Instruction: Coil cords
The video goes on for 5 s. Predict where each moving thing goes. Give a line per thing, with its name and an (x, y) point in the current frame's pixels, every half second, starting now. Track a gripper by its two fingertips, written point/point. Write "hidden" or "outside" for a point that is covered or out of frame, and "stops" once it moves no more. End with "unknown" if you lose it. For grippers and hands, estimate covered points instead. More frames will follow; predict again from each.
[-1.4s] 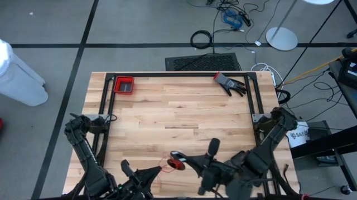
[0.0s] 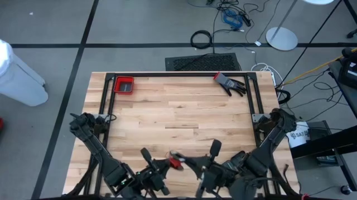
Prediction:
black spool of red wire: (176, 161) (173, 156) (170, 151) (167, 147) (172, 153) (177, 152) (187, 152) (201, 162) stops
robot's left gripper: (176, 158)/(176, 158) (178, 156)/(178, 156) (176, 160)/(176, 160) (168, 164)/(168, 164) (157, 166)/(157, 166) (157, 163)/(158, 166) (163, 164)/(166, 171) (173, 155)/(175, 163) (178, 158)/(179, 166) (178, 159)/(178, 167) (179, 162)/(179, 170)
robot's right gripper: (183, 158)/(183, 158) (173, 146)/(173, 146) (174, 142)/(174, 142) (173, 143)/(173, 143) (178, 150)/(178, 150) (185, 150)/(185, 150) (195, 150)/(195, 150) (211, 159)/(211, 159) stops

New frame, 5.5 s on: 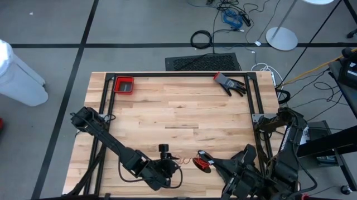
black spool of red wire: (203, 162) (203, 162) (203, 162) (203, 162) (200, 159) (196, 156) (179, 142) (175, 142) (172, 142) (177, 138) (186, 140)
robot's left gripper: (179, 159)/(180, 166) (179, 159)/(180, 166) (180, 159)/(180, 163) (180, 159)/(180, 159) (181, 148)/(181, 148) (178, 141)/(178, 141) (184, 146)/(184, 146) (187, 145)/(187, 145) (192, 151)/(192, 151) (190, 169)/(190, 169) (190, 176)/(187, 184)
robot's right gripper: (212, 160)/(212, 160) (212, 160)/(212, 160) (212, 160)/(212, 160) (212, 160)/(212, 160) (209, 157)/(209, 157) (204, 154)/(204, 154) (186, 141)/(186, 141) (180, 143)/(180, 143) (179, 140)/(179, 140) (187, 137)/(187, 137) (193, 139)/(193, 139)

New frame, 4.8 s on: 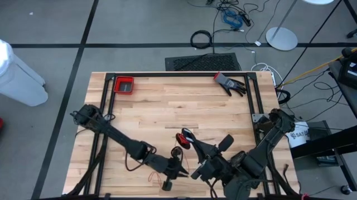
black spool of red wire: (185, 138) (188, 141) (191, 144) (192, 145) (192, 145) (192, 145) (192, 145) (192, 145) (192, 145) (191, 146) (189, 148)
robot's left gripper: (189, 174)/(188, 177) (192, 170)/(190, 181) (188, 158)/(189, 169) (184, 146)/(188, 156) (180, 144)/(184, 153) (180, 141)/(185, 149) (180, 139)/(185, 146) (183, 143)/(185, 146) (185, 142)/(187, 145) (185, 142)/(186, 145) (185, 145)/(185, 146)
robot's right gripper: (192, 139)/(192, 139) (195, 141)/(195, 141) (200, 145)/(200, 145) stops

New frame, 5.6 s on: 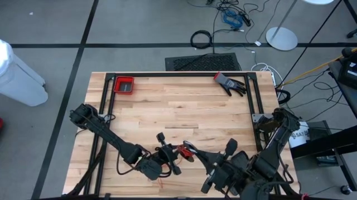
black spool of red wire: (187, 151) (179, 140) (180, 132) (181, 131) (179, 135) (177, 135) (178, 137) (180, 145) (185, 157) (190, 169) (195, 174)
thin red wire: (169, 166) (169, 166) (170, 166) (172, 167) (173, 170) (176, 172) (175, 173) (171, 173) stops
robot's left gripper: (186, 144)/(186, 144) (189, 145)/(189, 145) (196, 159)/(196, 159) (198, 169)/(198, 169) (196, 175)/(196, 175) (194, 185)/(194, 185) (186, 185)/(186, 185) (176, 182)/(176, 182) (170, 168)/(170, 168) (169, 167)/(169, 167) (173, 169)/(173, 170)
robot's right gripper: (195, 150)/(195, 150) (187, 142)/(187, 142) (186, 132)/(186, 132) (188, 131)/(188, 131) (185, 136)/(185, 136) (183, 133)/(183, 133) (183, 134)/(183, 134) (184, 143)/(184, 143) (188, 154)/(188, 154) (196, 166)/(196, 166) (202, 171)/(202, 171)

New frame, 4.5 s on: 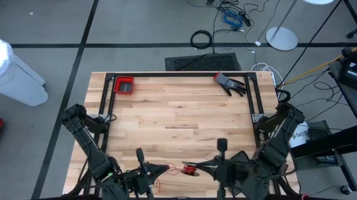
black spool of red wire: (190, 169) (195, 174) (195, 174) (196, 168) (197, 162) (201, 162) stops
robot's left gripper: (169, 167)/(169, 167) (173, 169)/(173, 170) (174, 172)/(174, 177) (175, 171)/(176, 176) (184, 169)/(184, 175) (185, 165)/(185, 175) (185, 166)/(185, 176) (180, 157)/(182, 166) (182, 155)/(184, 164) (185, 159)/(187, 168) (187, 162)/(188, 171)
robot's right gripper: (196, 166)/(196, 166) (202, 171)/(202, 171) (202, 171)/(202, 171) (203, 165)/(203, 165) (205, 160)/(205, 160) (209, 160)/(209, 160) stops

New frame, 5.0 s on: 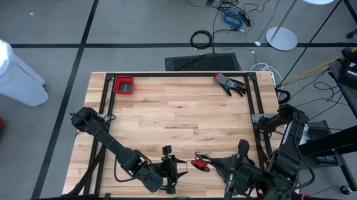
black spool of red wire: (201, 162) (201, 162) (201, 162) (201, 162) (201, 162) (197, 157) (188, 143) (187, 144) (182, 141) stops
thin red wire: (172, 174) (172, 174) (172, 174) (172, 174) (172, 174) (170, 168) (171, 163) (173, 164) (175, 165) (177, 166) (180, 167)
robot's left gripper: (187, 162)/(188, 171) (188, 162)/(188, 169) (189, 162)/(189, 169) (189, 163)/(189, 168) (189, 165)/(189, 165) (193, 150)/(193, 150) (195, 144)/(195, 144) (198, 145)/(198, 145) (201, 153)/(201, 153) (202, 165)/(202, 165) (201, 174)/(201, 174)
robot's right gripper: (209, 160)/(209, 160) (209, 160)/(209, 160) (209, 160)/(209, 160) (209, 160)/(209, 160) (209, 160)/(209, 160) (205, 154)/(205, 154) (196, 143)/(196, 143) (193, 144)/(193, 144) (188, 140)/(188, 140) stops

